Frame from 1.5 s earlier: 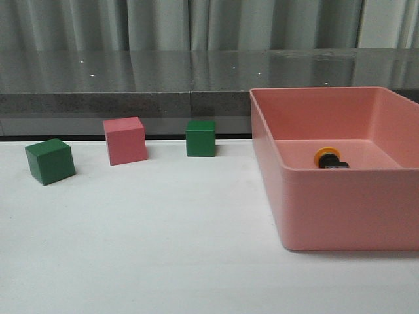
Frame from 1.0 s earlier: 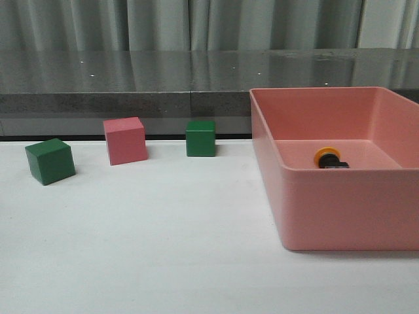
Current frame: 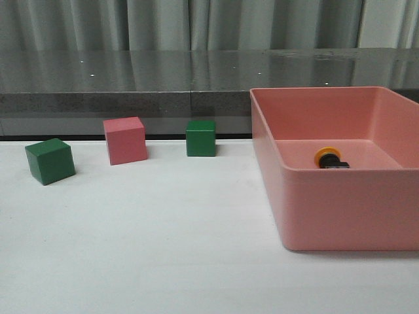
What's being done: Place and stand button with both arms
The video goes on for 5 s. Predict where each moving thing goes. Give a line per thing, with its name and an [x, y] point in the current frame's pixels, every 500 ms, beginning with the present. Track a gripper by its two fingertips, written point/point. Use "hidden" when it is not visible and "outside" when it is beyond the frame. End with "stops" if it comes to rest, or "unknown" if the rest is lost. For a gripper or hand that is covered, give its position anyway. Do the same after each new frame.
yellow-capped push button: [333, 164] [333, 164] [333, 164] [333, 164] [333, 164] [336, 164] [280, 53] [152, 136] [151, 194] stops
robot's right gripper: outside outside [352, 87]/[401, 95] [326, 134]/[369, 138] [322, 173]/[362, 176] [331, 170]/[355, 172] [274, 55]/[293, 53] [158, 140]/[166, 127] [154, 197]/[161, 181] [148, 199]/[160, 172] [140, 75]/[162, 62]

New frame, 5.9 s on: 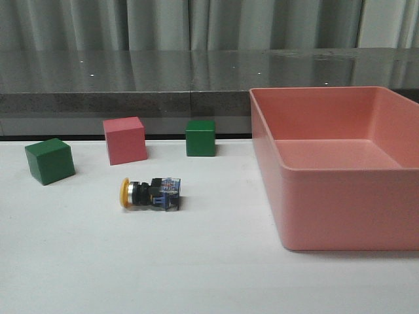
robot's left gripper: outside outside outside outside [85, 66]/[120, 88] [102, 70]/[130, 97] [100, 75]/[109, 89] [117, 112]/[121, 135] [135, 141]/[139, 164] [135, 154]/[139, 178] [137, 172]/[143, 196]

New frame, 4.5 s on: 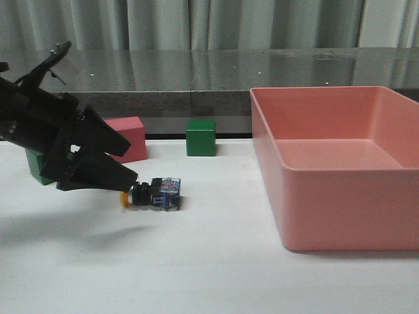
yellow-capped push button: [151, 194] [151, 194] [151, 194] [151, 194] [152, 190] [139, 140] [112, 123] [103, 145] [102, 168] [104, 177] [107, 180]
robot's left gripper: [135, 154]/[139, 178] [137, 172]/[143, 196] [140, 169]/[145, 195] [142, 189]/[146, 212] [143, 194]/[145, 205] [129, 131]/[127, 141] [112, 98]/[104, 110] [107, 120]/[94, 133] [105, 151]/[93, 165] [105, 155]/[94, 169] [108, 161]/[99, 176]

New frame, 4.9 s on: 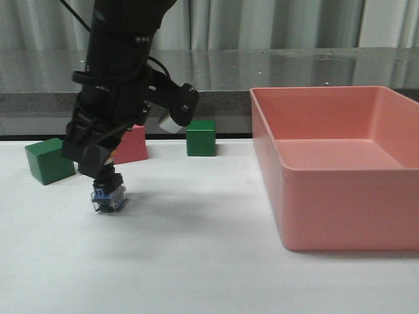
robot's left gripper: [107, 159]/[97, 173] [109, 161]/[99, 178] [114, 144]/[97, 171] [110, 87]/[98, 116] outside outside outside outside outside stops

